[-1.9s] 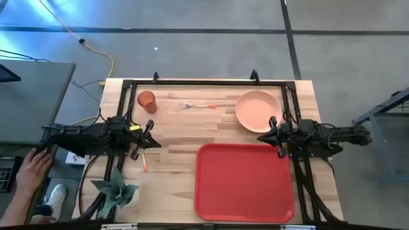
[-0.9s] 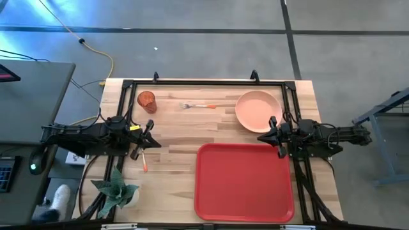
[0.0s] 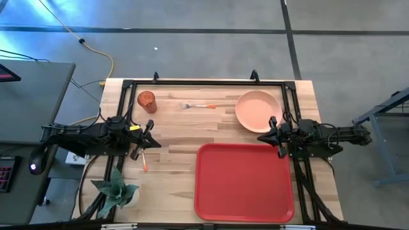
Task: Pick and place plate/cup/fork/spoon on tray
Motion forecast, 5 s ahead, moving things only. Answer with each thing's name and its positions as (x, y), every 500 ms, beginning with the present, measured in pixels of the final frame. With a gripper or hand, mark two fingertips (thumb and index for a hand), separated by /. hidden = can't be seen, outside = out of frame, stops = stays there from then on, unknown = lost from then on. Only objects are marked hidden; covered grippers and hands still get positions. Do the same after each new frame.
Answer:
robot's left gripper: (161, 147)/(161, 147) (161, 147)/(161, 147) (161, 147)/(161, 147) (161, 146)/(161, 146) (160, 144)/(160, 144) (162, 126)/(162, 126) (161, 109)/(161, 110) (181, 96)/(184, 100) (224, 99)/(227, 103) (239, 99)/(242, 103) (237, 102)/(240, 105)
robot's right gripper: (258, 139)/(258, 139) (258, 139)/(258, 139) (258, 139)/(258, 139) (258, 139)/(258, 139) (257, 133)/(257, 133) (258, 125)/(258, 125) (260, 115)/(261, 114) (261, 113)/(264, 109) (262, 110)/(265, 109) stops

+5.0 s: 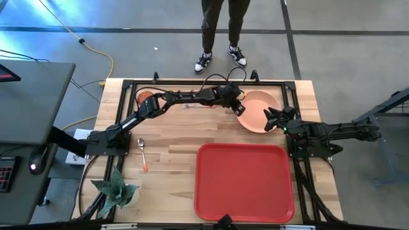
pink plate: (259, 111) (257, 113) (247, 125) (245, 131) (245, 155) (246, 188) (245, 185) (245, 182) stops
robot's left gripper: (237, 102)/(240, 105) (235, 104)/(238, 107) (234, 107)/(234, 107) (237, 107)/(237, 107) (242, 135)/(242, 136) (248, 159)/(248, 159) (246, 151)/(246, 154) (233, 149)/(233, 154) (219, 137)/(220, 141) (199, 124)/(200, 126) (185, 111)/(186, 113)
robot's right gripper: (264, 110)/(268, 108) (262, 107)/(265, 105) (262, 107)/(265, 104) (260, 110)/(263, 107) (259, 116)/(260, 112) (257, 118)/(258, 115) (254, 118)/(256, 114) (250, 121)/(252, 117) (239, 123)/(242, 119) (222, 109)/(225, 105) (201, 102)/(204, 98)

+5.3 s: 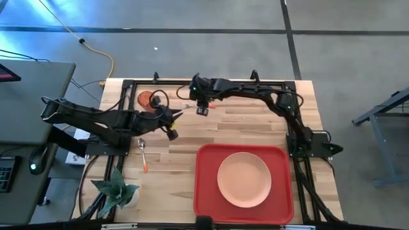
robot's left gripper: (181, 110)/(182, 112) (171, 93)/(173, 94) (169, 81)/(171, 82) (170, 77)/(172, 78) (171, 73)/(173, 75) (171, 74)/(172, 75) (171, 73)/(173, 75) (170, 72)/(172, 73) (162, 75)/(166, 78) (180, 82)/(184, 86) (169, 76)/(173, 78)
robot's right gripper: (198, 102)/(199, 97) (189, 102)/(191, 98) (193, 107)/(195, 102) (197, 106)/(196, 101) (200, 107)/(199, 103) (201, 105)/(201, 103) (197, 101)/(197, 99) (195, 97)/(196, 96) (201, 101)/(202, 99) (224, 100)/(225, 99) (238, 104)/(239, 103)

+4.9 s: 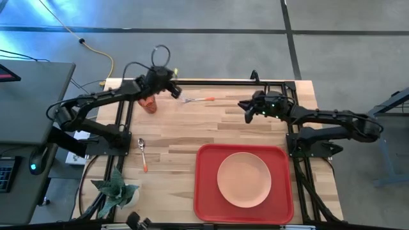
translucent orange cup: (147, 102) (147, 102) (147, 102) (147, 102) (147, 102) (152, 98) (157, 92) (191, 113) (207, 144) (212, 154) (212, 153)
robot's left gripper: (173, 77)/(177, 81) (160, 77)/(165, 79) (153, 85)/(158, 89) (138, 86)/(148, 91) (135, 91)/(145, 95) (139, 96)/(144, 99) (151, 89)/(152, 89) (193, 107)/(193, 107) (206, 137)/(206, 137) (211, 148)/(211, 148) (210, 144)/(210, 147)
robot's right gripper: (237, 104)/(239, 102) (237, 106)/(238, 105) (238, 107)/(239, 106) (237, 108)/(238, 107) (238, 110)/(239, 109) (238, 110)/(239, 109) (238, 110)/(239, 109) (238, 107)/(239, 106) (238, 106)/(239, 104) (238, 112)/(239, 110) (241, 120)/(242, 118)

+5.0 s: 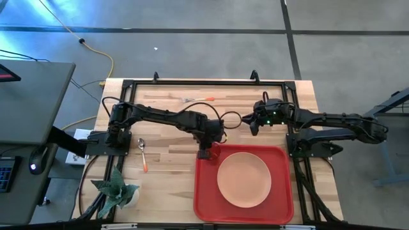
fork with orange handle: (197, 100) (197, 100) hidden (197, 100) (197, 100) (197, 100) (197, 100) (197, 101) (202, 96) (216, 129) (222, 142)
hand on the left: outside outside outside outside outside outside (167, 217)/(157, 223) (165, 222)/(154, 223) (173, 224)/(152, 222) outside outside
robot's left gripper: (210, 144)/(210, 147) (219, 137)/(218, 144) (223, 109)/(224, 116) (211, 85)/(213, 91) (192, 83)/(194, 88) (194, 88)/(196, 94) (192, 97)/(193, 102) (191, 103)/(191, 104) (196, 94)/(196, 94) (209, 117)/(209, 117) (216, 138)/(216, 138)
robot's right gripper: (241, 120)/(242, 118) (244, 122)/(245, 121) (246, 123)/(246, 122) (247, 124)/(248, 123) (247, 122)/(249, 120) (245, 119)/(246, 117) (244, 118)/(245, 116) (244, 117)/(245, 116) (240, 118)/(241, 116) (233, 125)/(233, 123) (228, 145)/(229, 141)

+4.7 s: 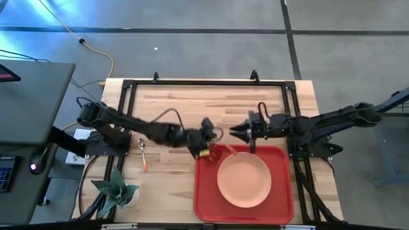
fork with orange handle: (222, 142) (222, 142) (223, 142) (224, 139) (230, 138) (251, 133) (258, 144) (258, 152) (268, 164) (278, 176) (277, 177)
robot's left gripper: (216, 134)/(216, 134) (214, 135)/(214, 136) (217, 134)/(217, 134) (219, 132)/(219, 132) (215, 128)/(215, 130) (203, 121)/(203, 123) (201, 118)/(201, 119) (198, 124)/(198, 124) (198, 130)/(198, 131) (200, 130)/(201, 131) (198, 136)/(198, 136)
robot's right gripper: (230, 134)/(230, 130) (225, 148)/(226, 142) (220, 140)/(221, 134) (224, 132)/(224, 131) (232, 131)/(232, 131) (253, 139)/(253, 139) (259, 150)/(259, 150) (259, 159)/(259, 159) (276, 176)/(277, 176) (283, 183)/(283, 183) (277, 184)/(283, 181)

